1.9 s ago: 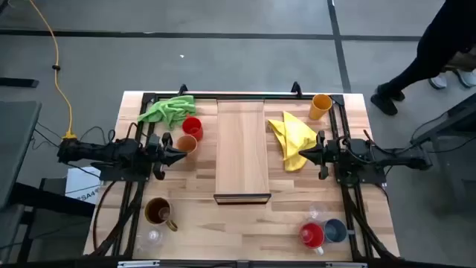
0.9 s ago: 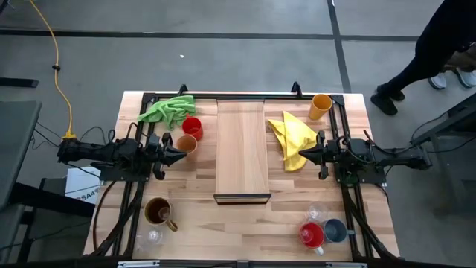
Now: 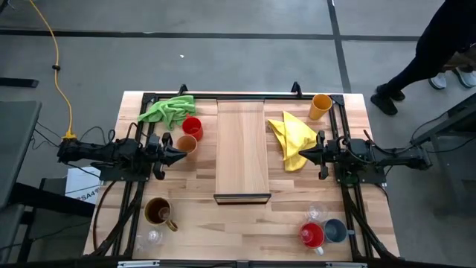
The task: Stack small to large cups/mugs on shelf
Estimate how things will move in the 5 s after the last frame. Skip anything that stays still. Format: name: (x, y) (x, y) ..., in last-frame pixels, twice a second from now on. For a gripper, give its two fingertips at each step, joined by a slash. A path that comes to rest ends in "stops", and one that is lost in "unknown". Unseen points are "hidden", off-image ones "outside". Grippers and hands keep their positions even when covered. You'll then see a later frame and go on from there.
robot's right gripper: (298, 153)/(298, 153) (298, 153)/(298, 153) (298, 153)/(298, 153) (298, 153)/(298, 153) (311, 139)/(311, 139) (330, 113)/(330, 113) (315, 100)/(320, 101) (321, 104)/(330, 108) (328, 104)/(337, 108) (325, 110)/(333, 113) (331, 111)/(332, 111)

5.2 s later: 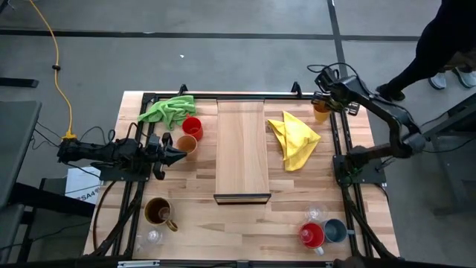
orange cup: (322, 109) (301, 107) (280, 106) (260, 104) (258, 104) (254, 105) (252, 101) (257, 102) stops
robot's right gripper: (331, 109)/(332, 109) (319, 100)/(320, 100) (279, 90)/(279, 90) (269, 98)/(269, 98) (267, 99)/(267, 99) (263, 101)/(263, 101) (262, 96)/(262, 96) (267, 97)/(267, 97) (268, 99)/(268, 99) (265, 99)/(269, 98) (261, 98)/(265, 97)

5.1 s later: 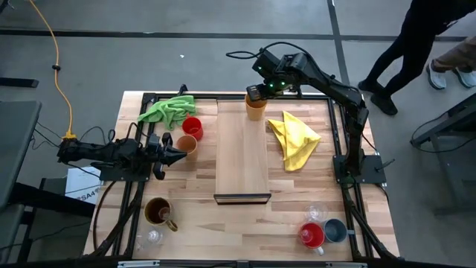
robot's left gripper: (187, 155)/(187, 155) (187, 155)/(186, 155) (187, 155)/(186, 155) (187, 155)/(186, 155) (187, 155)/(187, 155) (186, 153)/(186, 153) (183, 138)/(184, 140) (172, 144)/(181, 145) (175, 141)/(185, 142) (178, 144)/(183, 144) (179, 145)/(179, 145)
robot's right gripper: (261, 98)/(266, 96) (263, 97)/(267, 96) (281, 99)/(285, 96) (298, 130)/(299, 129) (283, 138)/(283, 138) (284, 137)/(284, 137) (284, 136)/(284, 136) (284, 136)/(284, 136) (283, 140)/(283, 140) stops

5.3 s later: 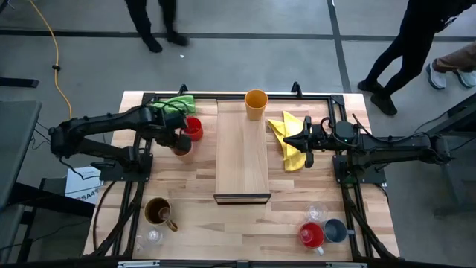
salmon pink cup: (182, 149) (192, 131) (205, 125) (216, 137) (219, 136) (216, 106) (223, 104) (226, 104) stops
robot's left gripper: (174, 144)/(174, 144) (181, 125)/(181, 125) (197, 118)/(197, 118) (207, 132)/(207, 132) (208, 128)/(208, 128) (204, 101)/(204, 101) (215, 98)/(215, 98) (215, 99)/(215, 99) (218, 100)/(219, 100) (217, 97)/(223, 101) (219, 81)/(226, 86)

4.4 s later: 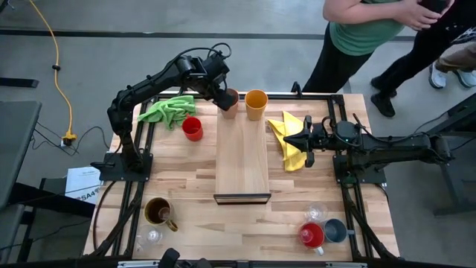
robot's left gripper: (217, 98)/(222, 101) (219, 86)/(226, 91) (224, 87)/(228, 94) (204, 120)/(204, 124) (187, 130)/(186, 134) stops
robot's right gripper: (283, 139)/(283, 139) (283, 139)/(283, 139) (283, 139)/(283, 139) (284, 137)/(284, 137) (287, 129)/(287, 129) (287, 129)/(287, 129) (287, 129)/(287, 129) (284, 137)/(284, 137) (303, 187)/(303, 187) (317, 223)/(318, 216) (314, 232)/(319, 226)

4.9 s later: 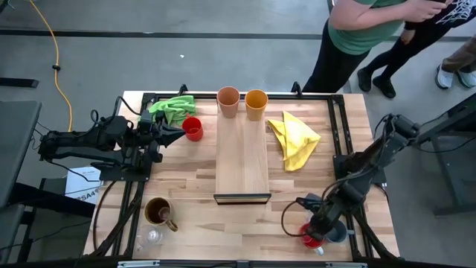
red mug with white handle: (312, 236) (312, 236) (311, 236) (310, 237) (310, 237) (310, 237) (303, 218) (292, 186) (282, 154) (275, 140) (270, 133)
robot's left gripper: (187, 132)/(187, 132) (187, 132)/(187, 132) (187, 132)/(187, 132) (187, 132)/(187, 132) (187, 132)/(187, 132) (187, 132)/(187, 132) (187, 132)/(187, 132) (187, 132)/(187, 132) (185, 130)/(185, 130) (201, 135)/(201, 135) (200, 134)/(200, 134)
robot's right gripper: (315, 232)/(319, 225) (315, 229)/(320, 225) (315, 230)/(320, 225) (315, 230)/(320, 225) (315, 231)/(320, 227) (314, 231)/(319, 226) (315, 229)/(316, 229) (308, 235)/(308, 235) (289, 143)/(289, 143) (279, 127)/(279, 127) (278, 125)/(278, 125)

